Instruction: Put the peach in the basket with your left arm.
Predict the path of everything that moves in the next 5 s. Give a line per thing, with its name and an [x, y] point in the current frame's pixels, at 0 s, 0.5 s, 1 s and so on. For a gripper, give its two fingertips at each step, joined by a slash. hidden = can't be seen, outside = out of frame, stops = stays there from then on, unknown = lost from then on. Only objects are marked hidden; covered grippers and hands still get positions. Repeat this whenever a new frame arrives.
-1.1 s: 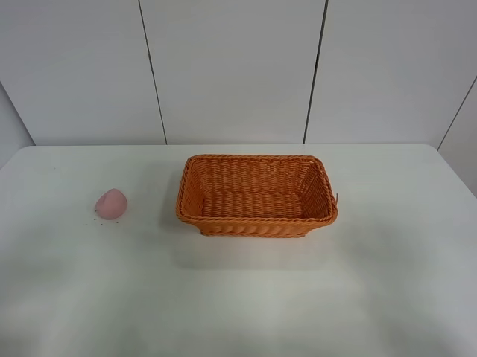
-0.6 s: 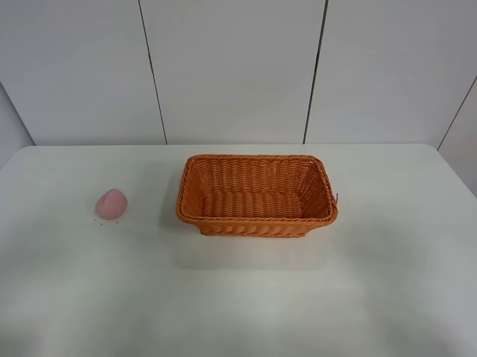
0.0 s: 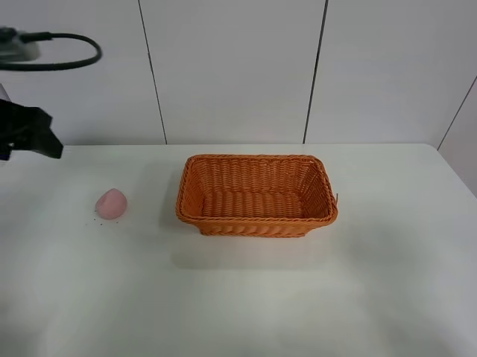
pink peach: [111, 205] [111, 205] [110, 205] [118, 203] [170, 193] [221, 183] [244, 188] [251, 201] [253, 205] stops
black gripper: [6, 159]/[59, 158] [84, 178]/[120, 177] [94, 201]/[124, 204] [108, 196]/[125, 203] [161, 184]/[177, 193] [214, 173]/[228, 183] [225, 156]/[244, 167] [211, 137]/[239, 147] [141, 134]/[171, 141] [100, 137]/[131, 141] [56, 163]/[93, 164]

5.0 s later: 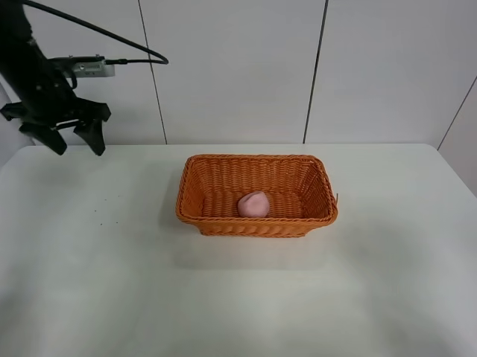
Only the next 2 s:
black gripper: [60, 154]/[99, 155] [2, 269]/[20, 269] outside outside outside

